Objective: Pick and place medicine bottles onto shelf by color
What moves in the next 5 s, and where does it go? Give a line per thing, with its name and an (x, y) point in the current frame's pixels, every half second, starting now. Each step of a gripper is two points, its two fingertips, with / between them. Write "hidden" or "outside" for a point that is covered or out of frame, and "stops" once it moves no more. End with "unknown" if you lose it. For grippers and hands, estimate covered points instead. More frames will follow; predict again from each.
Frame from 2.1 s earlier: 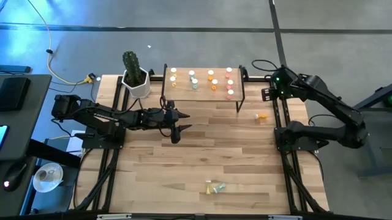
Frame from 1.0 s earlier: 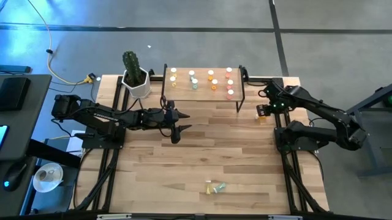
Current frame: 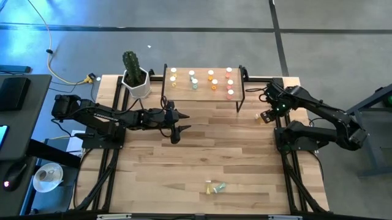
robot's right gripper: (270, 118)/(276, 115) (271, 119)/(277, 115) (264, 112)/(272, 111) (261, 112)/(268, 112) (257, 114)/(264, 112) (255, 116)/(261, 113) (256, 116)/(261, 113) (257, 122)/(262, 118) (257, 118)/(263, 113) (258, 116)/(264, 112) (260, 111)/(268, 109)

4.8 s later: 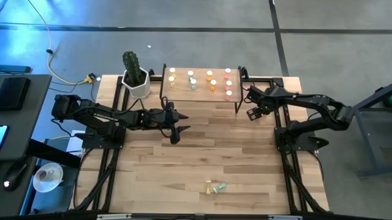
orange bottle with white cap: hidden (261, 114) (261, 116) (260, 123) (259, 128) (259, 129) (259, 130) (259, 130) (259, 130) hidden hidden
robot's right gripper: (258, 115)/(264, 111) (261, 109)/(268, 107) (262, 112)/(269, 110) (261, 122)/(269, 120) (260, 126)/(267, 124) (265, 114)/(272, 111) (268, 112)/(275, 107) (267, 129)/(271, 123) (263, 131)/(266, 124) (260, 132)/(262, 124) (258, 133)/(260, 126)

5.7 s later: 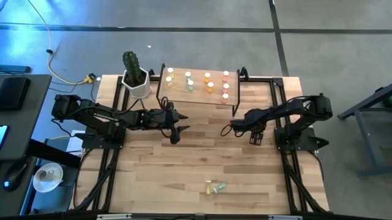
robot's left gripper: (188, 118)/(190, 126) (188, 118)/(190, 126) (188, 119)/(189, 127) (188, 118)/(190, 126) (192, 115)/(193, 123) (194, 108)/(195, 117) (195, 111)/(195, 120) (196, 110)/(197, 119) (200, 109)/(200, 118) (201, 108)/(201, 116) (201, 110)/(201, 114)
robot's right gripper: (259, 133)/(261, 126) (260, 133)/(261, 127) (254, 131)/(254, 129) (236, 134)/(237, 132) (207, 123)/(208, 120) (201, 113)/(202, 110) (199, 115)/(200, 113) stops

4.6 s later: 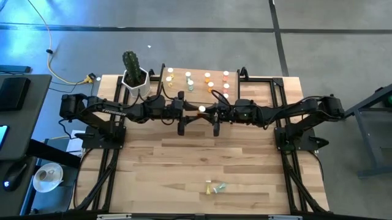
orange bottle with white cap: (202, 111) (201, 110) (201, 109) (200, 106) (200, 107) (199, 106) (198, 104) (200, 101) (203, 96) (206, 91) (210, 90)
robot's left gripper: (201, 109)/(201, 116) (201, 110)/(201, 114) (201, 110)/(201, 114) (200, 106)/(201, 110) (200, 107)/(200, 111) (199, 106)/(199, 110) (198, 105)/(199, 109) (198, 103)/(199, 107) (198, 103)/(199, 108) (194, 98)/(196, 107) (186, 96)/(189, 105)
robot's right gripper: (198, 115)/(198, 112) (198, 114)/(198, 111) (198, 115)/(199, 110) (206, 113)/(209, 104) (208, 94)/(210, 84) (200, 104)/(202, 95) (199, 106)/(200, 99) (199, 104)/(199, 100) (199, 104)/(200, 101) (206, 94)/(207, 90) (213, 84)/(214, 81)

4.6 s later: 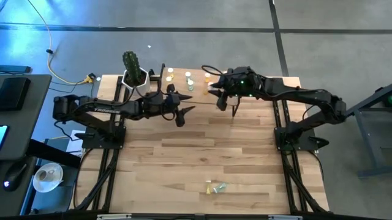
robot's left gripper: (192, 98)/(195, 106) (184, 95)/(187, 104) (183, 94)/(186, 103) (182, 94)/(186, 102) (182, 94)/(185, 102) (182, 94)/(185, 102) (182, 93)/(185, 102) (182, 94)/(185, 103) (180, 92)/(184, 101) (170, 91)/(174, 100) (167, 105)/(170, 113)
robot's right gripper: (208, 91)/(209, 88) (213, 85)/(215, 82) (210, 93)/(212, 90) (209, 92)/(210, 89) (209, 95)/(210, 92) (208, 96)/(210, 92) (207, 97)/(210, 91) (209, 91)/(212, 86) (220, 91)/(223, 85) (237, 97)/(241, 92) (235, 117)/(238, 112)

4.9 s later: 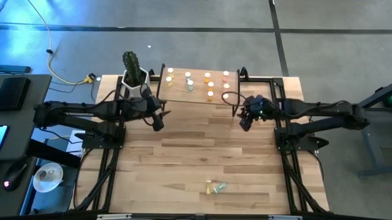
robot's left gripper: (167, 101)/(170, 110) (166, 106)/(169, 114) (166, 106)/(169, 114) (166, 106)/(169, 114) (166, 106)/(169, 114) (167, 110)/(170, 117) (168, 120)/(171, 128) (169, 131)/(171, 139) (171, 136)/(173, 144) stops
robot's right gripper: (237, 114)/(241, 109) (232, 121)/(235, 116) (232, 116)/(236, 111) (234, 110)/(238, 105) (234, 108)/(238, 104) (230, 121)/(233, 117) (226, 137)/(227, 131) (222, 154)/(223, 147) (221, 179)/(219, 172) (221, 192)/(217, 185) (220, 194)/(216, 188)

